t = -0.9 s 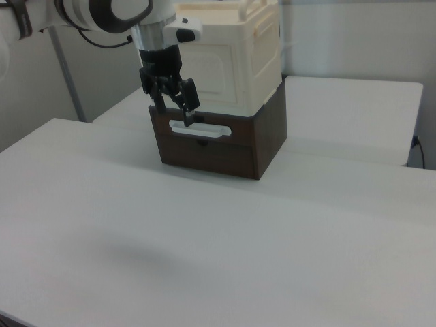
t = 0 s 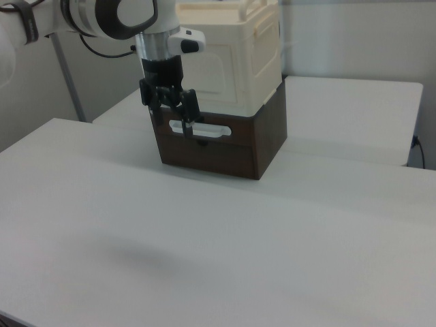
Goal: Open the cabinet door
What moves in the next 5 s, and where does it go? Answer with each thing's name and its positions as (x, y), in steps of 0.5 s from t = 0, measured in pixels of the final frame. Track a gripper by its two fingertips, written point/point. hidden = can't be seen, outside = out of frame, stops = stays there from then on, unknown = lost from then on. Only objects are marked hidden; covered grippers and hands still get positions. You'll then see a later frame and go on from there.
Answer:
cream cabinet door with orange handle: (191, 72) (191, 72) (191, 72) (191, 72) (191, 72) (191, 72) (191, 73) (189, 75) (187, 76) (189, 83) (193, 91)
gripper: (188, 136)/(162, 125) (191, 130)/(164, 122) (182, 107)/(156, 102) (165, 84)/(140, 79) (166, 78)/(146, 75) (166, 78)/(153, 76) (157, 77)/(153, 77) (157, 77)/(153, 76) (147, 86)/(144, 85) (145, 108)/(140, 107) (172, 126)/(148, 122)

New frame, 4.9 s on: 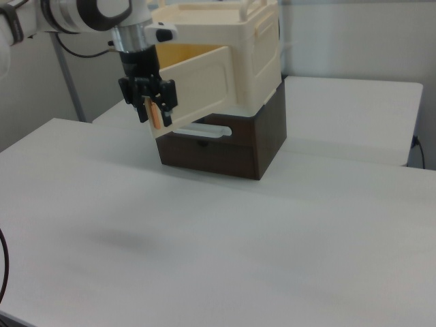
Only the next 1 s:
cream cabinet door with orange handle: (191, 91) (203, 94) (215, 96)
gripper: (168, 125)/(147, 122) (183, 132)/(155, 126) (199, 145)/(172, 136)

